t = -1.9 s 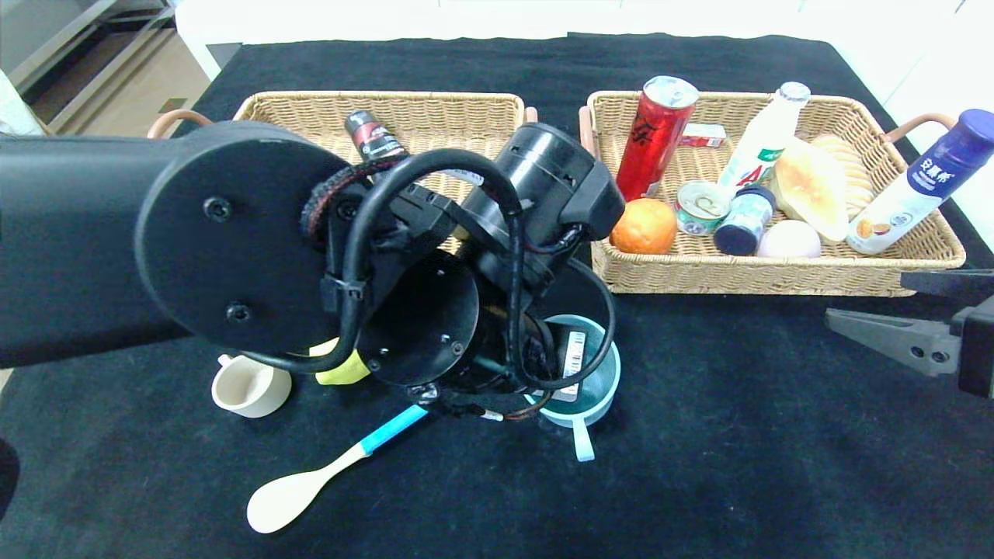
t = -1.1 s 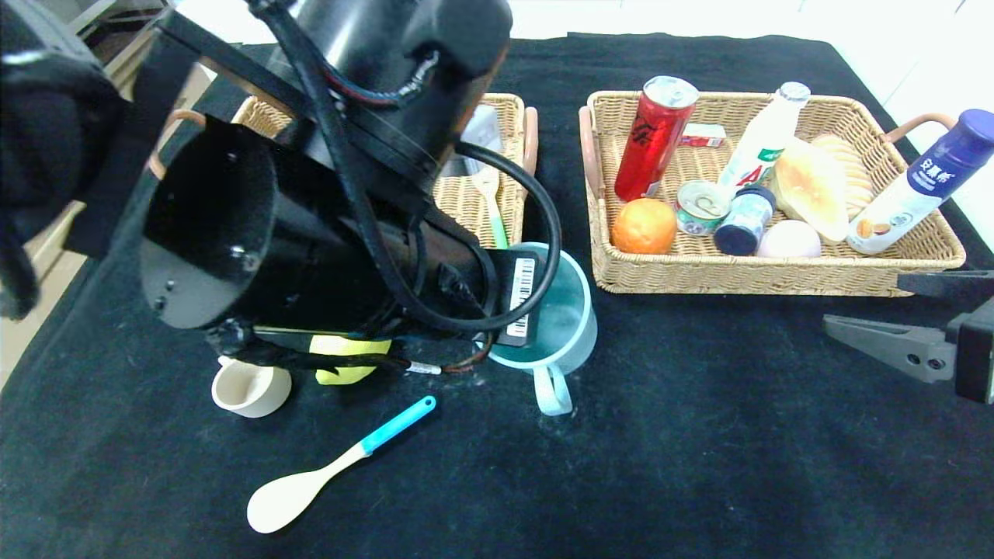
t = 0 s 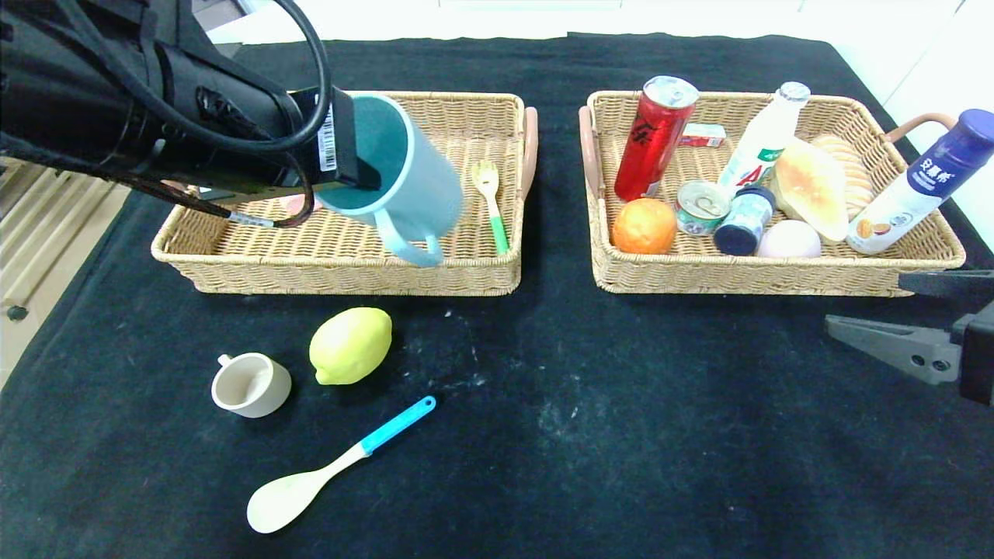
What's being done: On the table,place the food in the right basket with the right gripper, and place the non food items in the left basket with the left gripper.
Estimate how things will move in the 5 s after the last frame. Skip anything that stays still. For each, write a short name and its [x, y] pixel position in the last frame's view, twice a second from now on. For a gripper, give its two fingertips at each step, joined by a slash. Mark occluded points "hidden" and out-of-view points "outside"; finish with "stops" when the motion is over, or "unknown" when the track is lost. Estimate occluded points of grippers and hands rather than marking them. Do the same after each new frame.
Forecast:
light blue mug: [393, 171] [332, 130] [303, 124] [304, 123] [307, 149] [318, 159] [324, 161] [357, 181] [374, 191] stops
left gripper: [381, 177]/[390, 155] [320, 140]/[328, 122] [290, 134]/[297, 118] [292, 130]/[298, 116] [302, 128]/[290, 110] [316, 126]/[295, 109] [321, 141]/[301, 122] [308, 156]/[289, 134] [297, 191]/[278, 165] [287, 255]/[271, 224] [283, 333]/[268, 294]

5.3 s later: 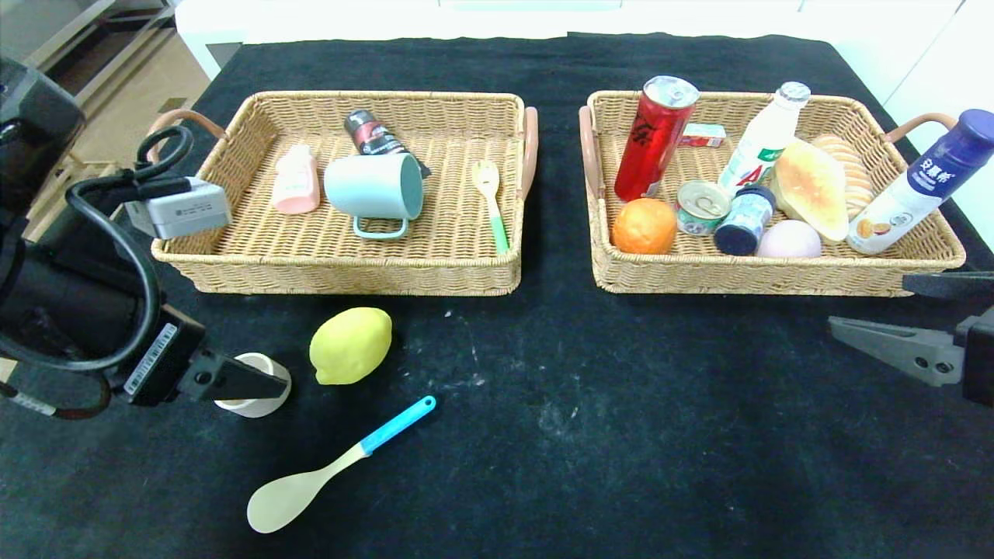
small beige cup: [252, 385] [252, 385] [252, 385] [252, 385] [252, 385] [252, 385] [252, 385] [259, 387] [259, 387] [256, 376] [254, 324]
left gripper: [287, 385]/[267, 339] [299, 419]/[257, 352] [307, 436]/[249, 354] [318, 439]/[264, 350] [331, 429]/[277, 345] [328, 433]/[278, 350] [317, 427]/[281, 357] [298, 412]/[280, 366] [297, 411]/[280, 366] [293, 400]/[278, 356] [290, 348]/[276, 305]

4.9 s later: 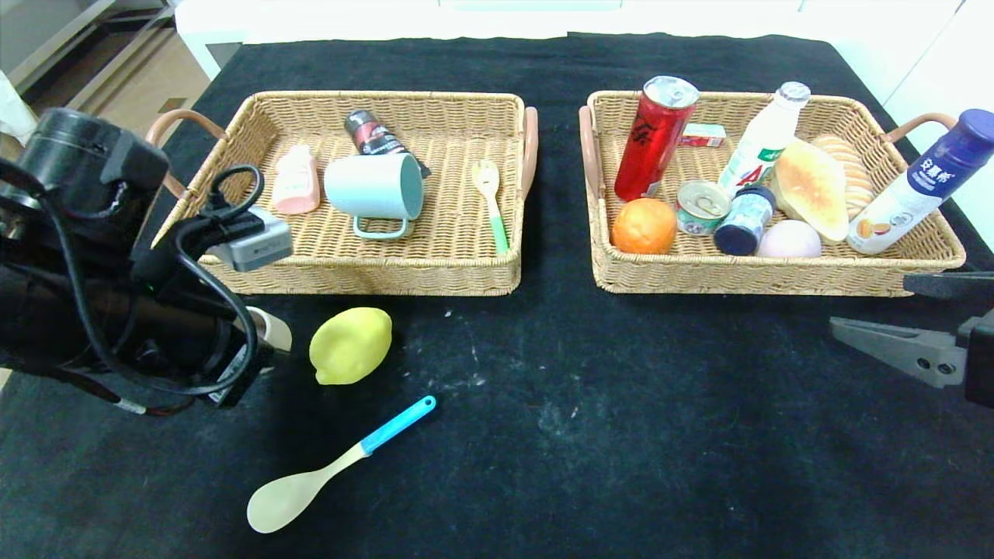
small beige cup: [253, 334] [256, 261] [287, 206] [356, 170] [404, 154] [435, 153] [459, 173] [481, 185] stops
left gripper: [289, 359]/[275, 315] [295, 281]/[279, 241] [325, 228]/[311, 186] [390, 196]/[379, 153] [444, 172]/[429, 133] [470, 173]/[458, 134] [490, 182]/[474, 147] [508, 178]/[479, 144] [510, 174]/[480, 140] [498, 188]/[469, 152] [465, 238]/[434, 195]

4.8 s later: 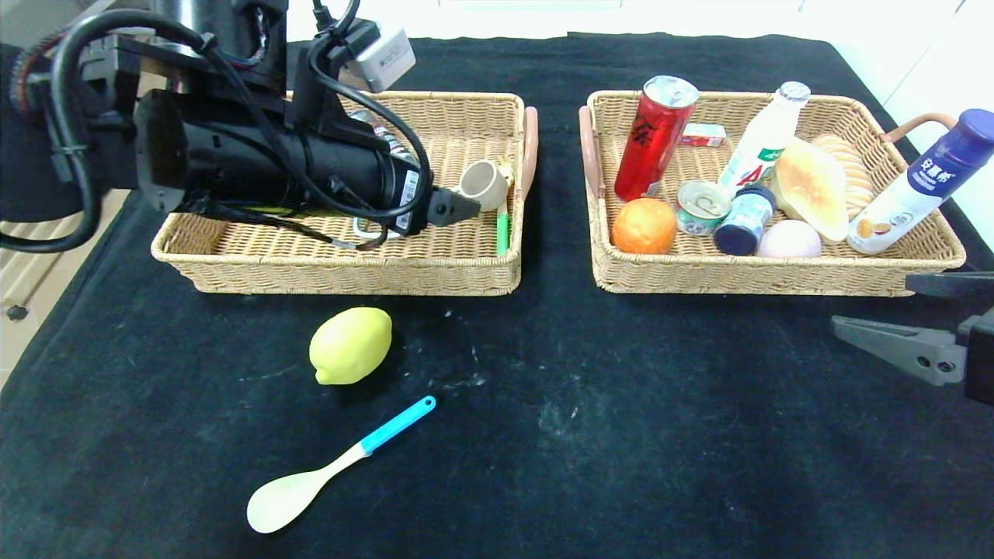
yellow lemon: [351, 346] [351, 346] [351, 346] [351, 346] [351, 346] [351, 346] [351, 346] [350, 345] [348, 343] [360, 327] [424, 314]
left gripper: [481, 208]/[453, 169] [440, 280]/[406, 232] [401, 315]/[363, 264] [382, 344]/[345, 285] [384, 354]/[345, 295] [399, 366]/[345, 305] [404, 367]/[345, 310] [394, 361]/[347, 314] [390, 359]/[346, 314] [402, 339]/[359, 295] [471, 323]/[427, 278]

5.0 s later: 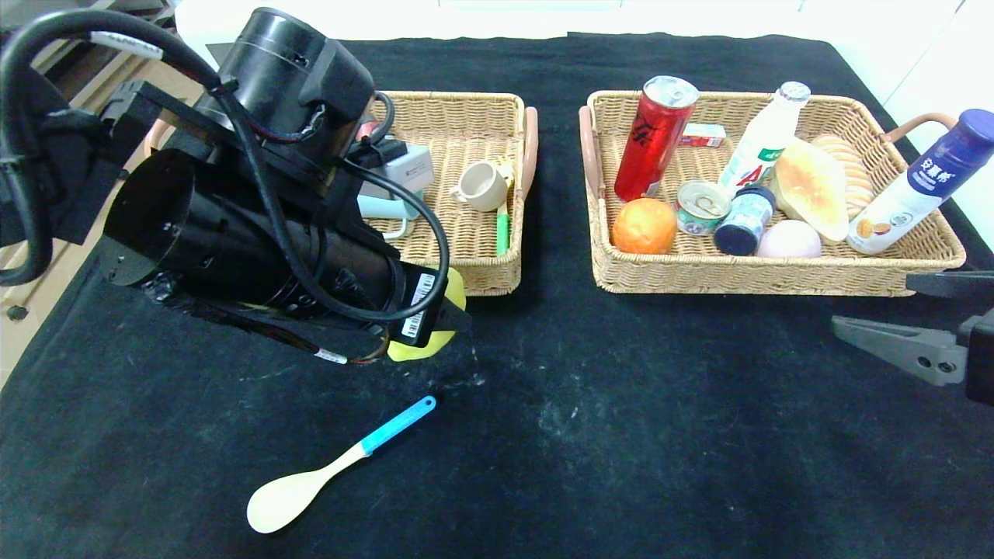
yellow lemon: [424, 314] [508, 340] [569, 364] [593, 376] [600, 382] [606, 387] stops
left gripper: [471, 323]/[427, 278] [561, 342]/[511, 305] [620, 363]/[567, 332] [640, 375]/[586, 347] [646, 380]/[588, 355] [653, 385]/[587, 360] [661, 377]/[574, 346] [654, 348]/[566, 313] [607, 329]/[534, 276] [542, 366]/[478, 298] [471, 424]/[407, 345]

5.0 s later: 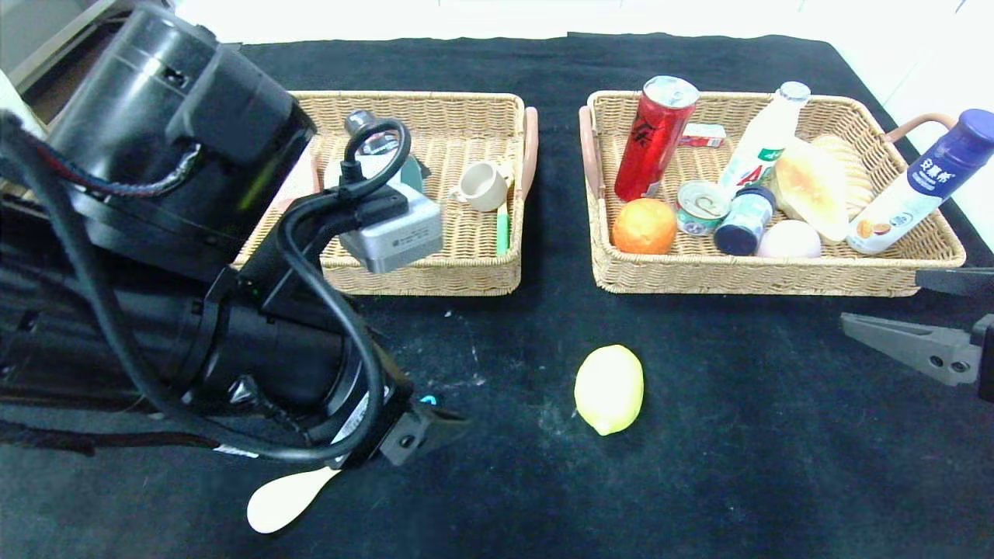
spoon with blue handle: [332, 469] [332, 469] [332, 469] [332, 469] [332, 469] [333, 474] [332, 477] [331, 475] [332, 447] [338, 366] [342, 306]
left gripper: [471, 424]/[407, 345] [406, 476]/[342, 382] [398, 489]/[328, 402] [404, 489]/[336, 413] [407, 491]/[345, 424] [379, 473]/[350, 439] [365, 464]/[352, 446] [363, 461]/[350, 444] [364, 433]/[351, 416] [372, 350]/[356, 334] [377, 289]/[360, 273]

